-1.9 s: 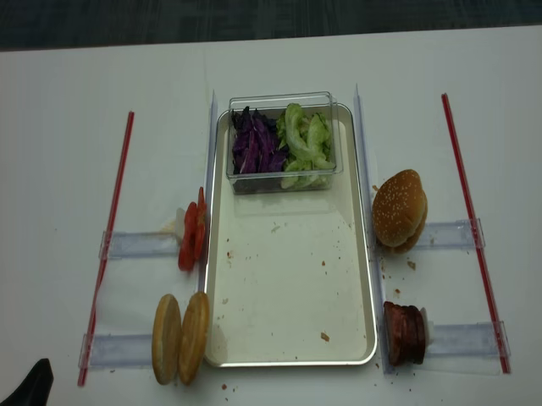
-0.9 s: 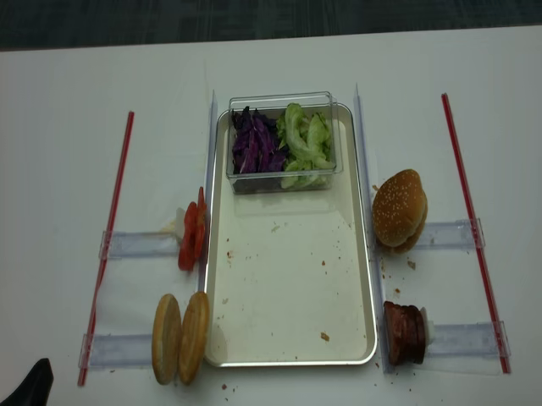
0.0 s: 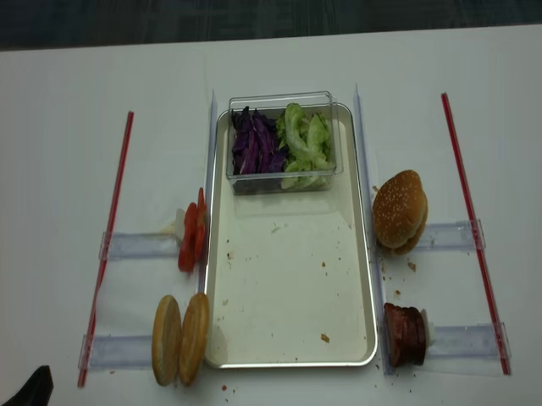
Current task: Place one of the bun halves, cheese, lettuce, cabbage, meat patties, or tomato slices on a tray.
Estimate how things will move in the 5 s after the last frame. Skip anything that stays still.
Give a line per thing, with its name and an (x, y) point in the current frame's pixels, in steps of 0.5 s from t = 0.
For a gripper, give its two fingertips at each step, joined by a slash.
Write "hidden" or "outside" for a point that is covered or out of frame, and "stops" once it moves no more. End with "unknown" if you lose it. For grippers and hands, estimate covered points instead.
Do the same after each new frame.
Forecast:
robot's left gripper: outside/(4, 373) outside/(13, 356) outside/(22, 319) outside/(47, 313) outside/(58, 311) (48, 331)/(106, 329) (115, 317)/(172, 321) (179, 308)/(234, 317) (188, 321)/(237, 329) (188, 328)/(234, 336) (189, 332)/(226, 339)

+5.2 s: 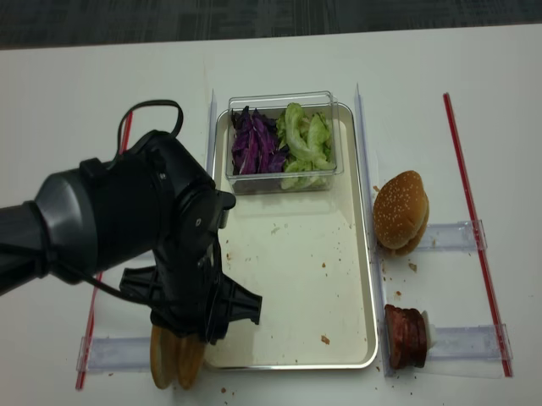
plain bun half: (194, 339) (185, 343) (183, 329) (181, 308) (195, 284) (228, 278) (264, 274) (286, 285) (287, 285) (289, 285) (291, 296)
robot's left gripper: (188, 331)/(221, 338) (187, 333)/(205, 337) (184, 326)/(197, 329) (174, 305)/(187, 307) (179, 273)/(192, 274) (236, 278)/(248, 278) (265, 273)/(274, 271) (299, 281)/(307, 278) (299, 291)/(307, 288) (301, 282)/(309, 279) (299, 294)/(311, 289)

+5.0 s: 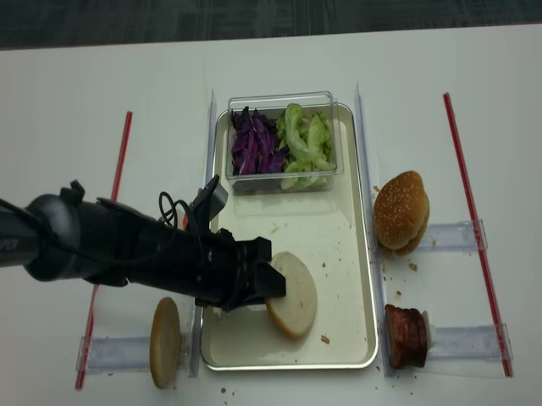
robot's left gripper: (300, 291)/(310, 287) (297, 297)/(317, 287) (299, 295)/(320, 285) (275, 296)/(300, 291) (235, 283)/(264, 283) (197, 244)/(228, 247) (172, 226)/(203, 232) (106, 196)/(139, 203) (34, 185)/(68, 188) (36, 188)/(70, 190) (10, 246)/(47, 248)

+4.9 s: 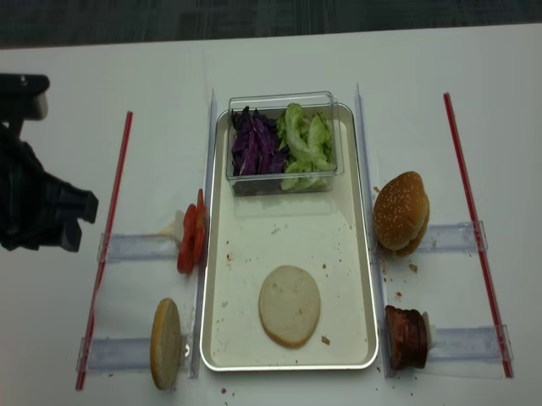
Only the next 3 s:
robot's left gripper: (16, 233)/(52, 236) (2, 295)/(40, 297) outside/(38, 360) outside/(24, 360) outside/(4, 361) outside outside

